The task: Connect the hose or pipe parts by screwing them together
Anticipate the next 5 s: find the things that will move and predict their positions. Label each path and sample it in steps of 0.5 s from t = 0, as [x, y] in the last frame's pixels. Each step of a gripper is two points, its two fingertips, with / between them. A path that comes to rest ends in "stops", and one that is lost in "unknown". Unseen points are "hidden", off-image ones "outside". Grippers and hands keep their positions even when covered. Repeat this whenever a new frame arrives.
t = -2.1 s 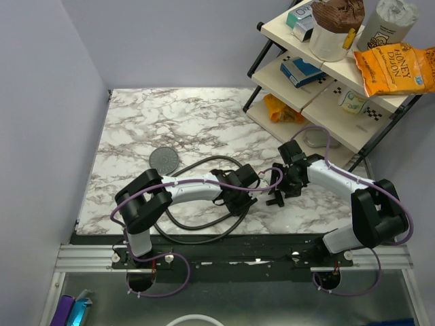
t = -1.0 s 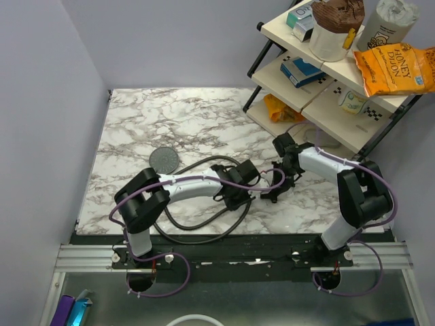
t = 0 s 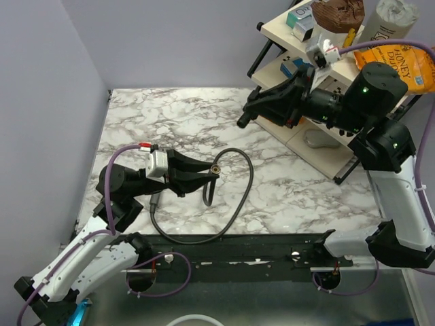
black T-shaped valve fitting: [247, 116] [233, 145] [221, 170] [214, 173] [210, 175] [205, 179] [200, 183] [200, 185] [202, 188] [203, 189] [205, 189]
robot's left gripper: [217, 167]/[218, 173] [215, 176]/[215, 182] [215, 177]/[215, 183] [214, 176]/[214, 183] [213, 175]/[213, 181] [209, 176]/[210, 183] [206, 179]/[207, 186] stops
robot's right gripper: [249, 100]/[251, 97] [228, 150]/[225, 145] [215, 167]/[211, 163] [210, 173]/[205, 170] [205, 172]/[200, 168] [186, 157]/[183, 152] [193, 178]/[189, 173] [193, 179]/[189, 175] [195, 183]/[192, 178] [197, 184]/[194, 180] [199, 184]/[196, 180]

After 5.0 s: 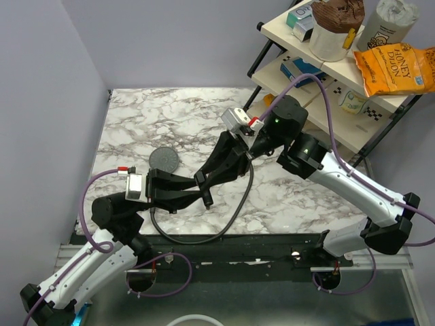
black T-shaped valve fitting: [205, 190] [206, 188] [207, 185] [207, 184] [207, 178] [207, 172] [204, 170] [201, 169] stops
robot's left gripper: [207, 182]/[208, 189] [208, 182]/[208, 188] [208, 182]/[208, 188] [208, 181]/[208, 187] [206, 174]/[207, 180] [206, 170]/[207, 176] [201, 168]/[202, 174] stops
robot's right gripper: [199, 184]/[196, 180] [201, 181]/[199, 176] [203, 177]/[201, 173] [204, 176]/[201, 171] [204, 168]/[202, 163] [205, 162]/[204, 157] [197, 154]/[196, 150] [198, 159]/[197, 154] [196, 163]/[194, 158] stops

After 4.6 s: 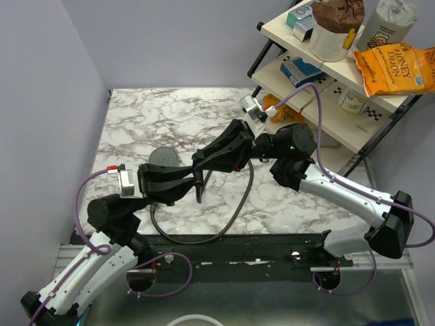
black T-shaped valve fitting: [198, 170] [199, 169] [200, 168] [200, 167] [199, 165] [198, 164] [197, 162] [196, 161] [199, 156] [219, 143] [248, 173]
robot's left gripper: [199, 168]/[200, 174] [199, 168]/[201, 174] [201, 167]/[202, 173] [201, 166]/[203, 172] [200, 165]/[202, 170] [202, 164]/[204, 169] [201, 163]/[203, 169] [200, 163]/[202, 168] [202, 164]/[204, 170] [196, 171]/[198, 177] [192, 181]/[194, 187]
robot's right gripper: [195, 162]/[193, 158] [196, 163]/[195, 158] [197, 163]/[196, 158] [197, 162]/[197, 158] [195, 161]/[194, 156] [196, 159]/[197, 155] [197, 158]/[198, 154] [195, 155]/[197, 151] [198, 151]/[201, 148] [224, 132]/[227, 129] [263, 175]/[267, 175]

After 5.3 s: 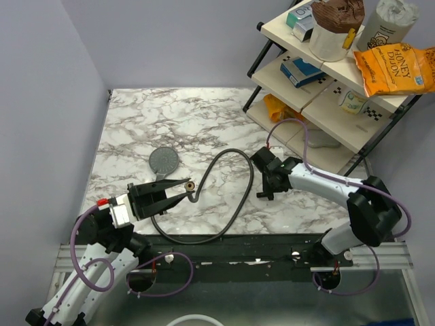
black T-shaped valve fitting: [267, 194] [265, 198] [264, 199] [268, 200] [251, 159] [234, 115] [219, 124] [206, 161] [200, 173] stops
robot's left gripper: [191, 182]/[193, 189] [190, 182]/[192, 188] [189, 181]/[191, 187] [186, 184]/[188, 190] [184, 185]/[187, 192] [187, 180]/[190, 186] [191, 174]/[193, 180] [191, 172]/[193, 178] [191, 172]/[193, 177] [193, 173]/[195, 178] [196, 174]/[197, 179]
robot's right gripper: [269, 189]/[272, 189] [258, 192]/[274, 192] [261, 195]/[272, 193] [269, 197]/[274, 195] [268, 194]/[273, 192] [227, 102]/[232, 99] [200, 129]/[198, 121] [198, 161]/[193, 153] [194, 170]/[190, 162] stops

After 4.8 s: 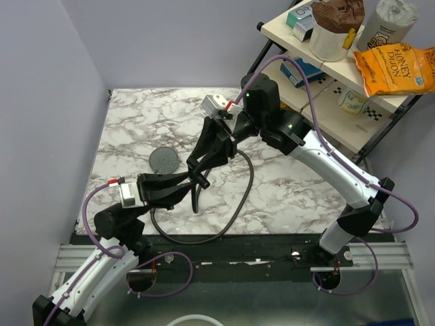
robot's right gripper: [192, 171]/[187, 164] [193, 173]/[190, 166] [195, 171]/[194, 164] [195, 170]/[193, 162] [195, 167]/[193, 159] [197, 167]/[195, 158] [192, 170]/[190, 161] [193, 170]/[191, 162] [192, 170]/[190, 162] [192, 168]/[191, 160] [190, 163]/[191, 155]

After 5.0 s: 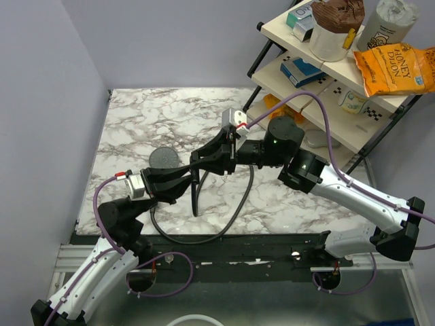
black T-shaped valve fitting: [195, 168] [191, 160] [188, 154] [187, 149] [181, 147] [178, 150] [186, 157] [194, 164] [201, 172] [202, 177] [202, 177]
robot's left gripper: [195, 167]/[197, 172] [192, 161]/[194, 165] [189, 155]/[192, 159] [189, 154]/[192, 157] [186, 154]/[189, 158] [184, 155]/[187, 159] [186, 159]/[189, 164] [195, 165]/[197, 170] [204, 172]/[205, 177] [206, 176]/[207, 180] [205, 176]/[206, 181]
robot's right gripper: [190, 162]/[191, 155] [188, 152]/[191, 146] [183, 145]/[188, 140] [182, 143]/[189, 140] [174, 142]/[189, 135] [168, 143]/[189, 133] [166, 137]/[191, 126] [178, 121]/[199, 110] [176, 156]/[189, 123] [179, 174]/[183, 140] [184, 167]/[189, 134]

